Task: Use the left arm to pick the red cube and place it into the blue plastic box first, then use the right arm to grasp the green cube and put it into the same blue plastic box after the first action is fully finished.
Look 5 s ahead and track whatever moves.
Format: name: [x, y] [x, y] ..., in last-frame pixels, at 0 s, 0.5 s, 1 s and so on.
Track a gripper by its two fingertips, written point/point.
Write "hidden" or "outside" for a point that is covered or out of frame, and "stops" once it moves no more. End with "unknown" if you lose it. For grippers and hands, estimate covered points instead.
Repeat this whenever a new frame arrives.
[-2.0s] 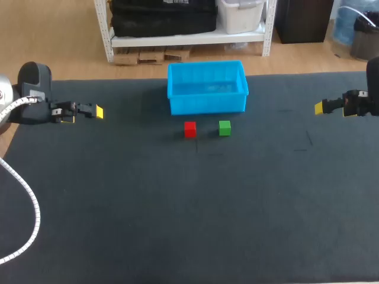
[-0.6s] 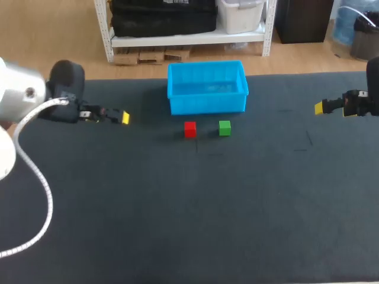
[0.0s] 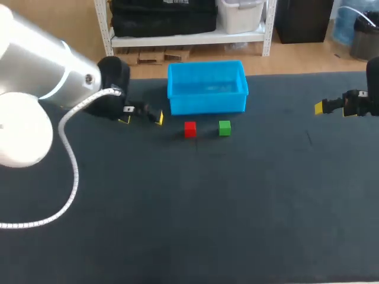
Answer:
left gripper: [162, 121]/[129, 121] [163, 122]/[129, 121] [175, 123]/[139, 121] [191, 121]/[154, 119] [200, 122]/[162, 121] [207, 122]/[171, 124] [205, 124]/[172, 127] [207, 127]/[174, 130] [204, 128]/[176, 131] [196, 130]/[183, 131] [197, 127]/[185, 128]

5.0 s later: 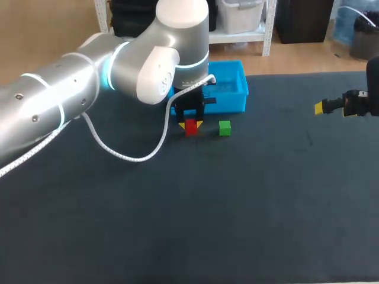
red cube: [191, 127] [188, 111] [180, 106] [180, 95] [186, 80] [187, 75] [190, 79] [189, 79] [197, 95] stops
left gripper: [197, 127]/[185, 128] [195, 110]/[182, 111] [188, 105]/[173, 107] [188, 95]/[173, 96] [194, 80]/[179, 80] [195, 75]/[180, 76] [197, 79]/[183, 79] [196, 78]/[182, 79] [204, 77]/[174, 78] [204, 69]/[172, 67] [181, 79]/[148, 76]

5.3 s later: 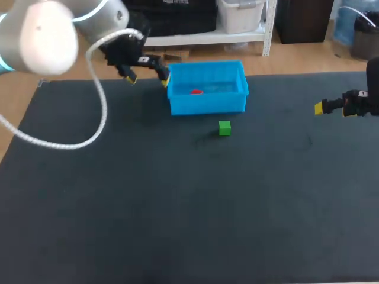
left gripper: [166, 85]/[134, 82] [148, 111]/[116, 107] [136, 133]/[105, 129] stops
right gripper: [316, 110]/[344, 113] [316, 110]/[344, 113] [316, 110]/[344, 113] [311, 108]/[340, 111] [282, 105]/[315, 106] [254, 106]/[291, 105] [244, 109]/[280, 107] [231, 110]/[266, 107] [218, 115]/[252, 112] [212, 121]/[246, 117] [209, 125]/[243, 121]

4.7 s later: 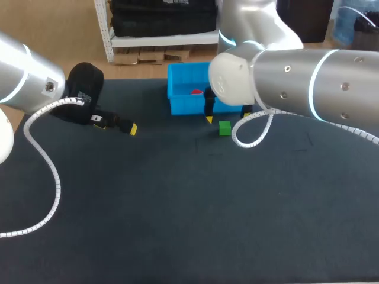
green cube: [224, 128] [224, 128] [225, 128] [225, 128] [227, 118] [227, 93] [226, 81] hidden hidden hidden hidden
right gripper: [211, 123]/[244, 119] [209, 127]/[242, 122] [210, 130]/[240, 126] [219, 130]/[234, 128] [220, 121]/[233, 118] [221, 95]/[234, 92] [220, 83]/[234, 80] [223, 81]/[237, 79] [227, 76]/[240, 76] [226, 75]/[242, 77] [219, 77]/[243, 80]

